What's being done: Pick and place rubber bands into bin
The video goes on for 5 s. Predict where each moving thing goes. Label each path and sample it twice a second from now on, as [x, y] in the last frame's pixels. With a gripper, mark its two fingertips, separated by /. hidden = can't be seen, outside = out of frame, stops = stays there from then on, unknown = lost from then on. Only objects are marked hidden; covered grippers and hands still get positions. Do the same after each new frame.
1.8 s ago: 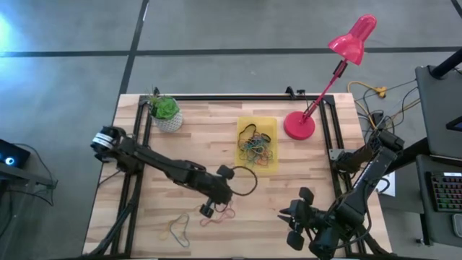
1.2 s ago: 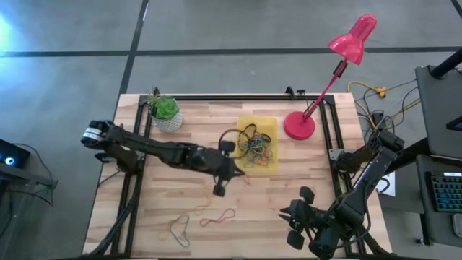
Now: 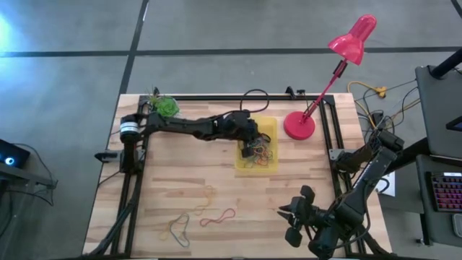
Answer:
robot's left gripper: [262, 134]/[262, 134] [258, 137]/[258, 141] [238, 163]/[237, 168] [207, 184]/[205, 188] [207, 186]/[204, 190] [207, 188]/[204, 192] [206, 191]/[203, 194] [204, 197]/[200, 200] [205, 195]/[202, 198] [203, 196]/[203, 196] [210, 192]/[210, 193]
robot's right gripper: [278, 211]/[279, 209] [278, 210]/[279, 208] [278, 208]/[279, 205] [277, 205]/[278, 202] stops

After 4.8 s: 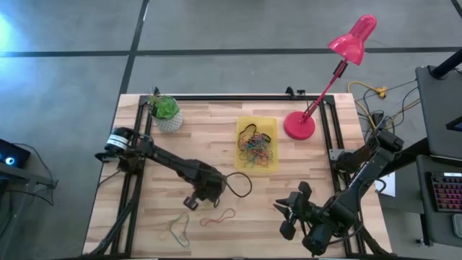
yellow rubber band: [206, 199] [212, 197] [219, 190] [230, 180] [238, 179] stops
robot's left gripper: [206, 195]/[206, 195] [213, 186]/[213, 186] [220, 184]/[220, 184] [230, 173]/[230, 173] [243, 154]/[243, 154] [242, 166]/[242, 166] [233, 182]/[233, 182] [236, 177]/[235, 182] [236, 177]/[235, 181] [235, 175]/[234, 179] [233, 177]/[232, 182]

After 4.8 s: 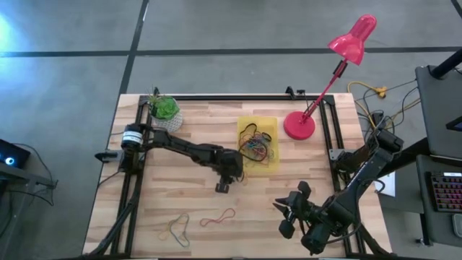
yellow rubber band: [240, 179] [239, 178] [236, 176] [238, 163] [251, 149] [255, 145] stops
robot's left gripper: [234, 176]/[233, 180] [229, 181]/[229, 182] [228, 182]/[228, 182] [236, 169]/[236, 169] [253, 146]/[253, 146] [257, 144]/[257, 144] [249, 150]/[249, 155] [213, 187]/[212, 193] [184, 209]/[184, 214] stops

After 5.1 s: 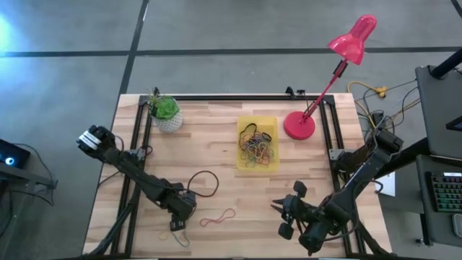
light green rubber band: [180, 230] [180, 230] [182, 229] [196, 215] [232, 177] [251, 155] stops
robot's left gripper: [184, 212]/[185, 217] [183, 215]/[183, 216] [185, 217]/[185, 217] [200, 208]/[200, 208] [232, 166]/[232, 166] [253, 147]/[253, 147] [255, 146]/[256, 148] [234, 162]/[234, 167] [195, 200]/[196, 205] [174, 217]/[175, 222] [172, 221]/[173, 227]

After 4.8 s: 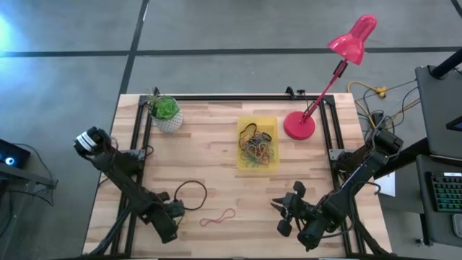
robot's left gripper: [172, 221]/[173, 226] [171, 221]/[172, 228] [165, 225]/[166, 232] [163, 225]/[165, 232] [164, 222]/[166, 228] [165, 222]/[167, 228] [166, 223]/[168, 229] [167, 219]/[170, 231] [168, 216]/[171, 228] [169, 217]/[174, 228] [171, 213]/[174, 220]

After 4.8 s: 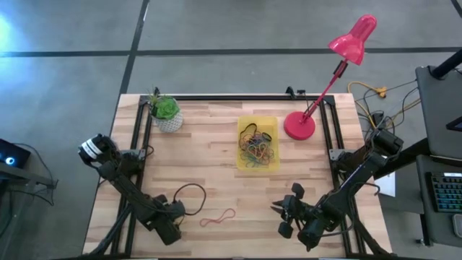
yellow rubber band: [173, 227] [173, 227] [173, 227] hidden hidden [237, 169] [253, 146] [260, 149] [260, 152] stops
robot's left gripper: [170, 214]/[174, 223] [172, 215]/[174, 219] [174, 219]/[174, 219] [186, 215]/[186, 215] [209, 200]/[209, 200] [237, 165]/[237, 165] [248, 144]/[248, 144] [260, 144]/[260, 144] [256, 144]/[257, 149] [227, 168]/[226, 173] [192, 188]/[192, 192]
robot's right gripper: [271, 206]/[272, 204] [271, 206]/[272, 204] [272, 208]/[273, 205] [272, 208]/[273, 205] [272, 209]/[273, 206] [272, 209]/[273, 206] [269, 205]/[270, 202] [268, 204]/[269, 202] [267, 204]/[268, 202] [253, 210]/[253, 207] [236, 205]/[235, 202]

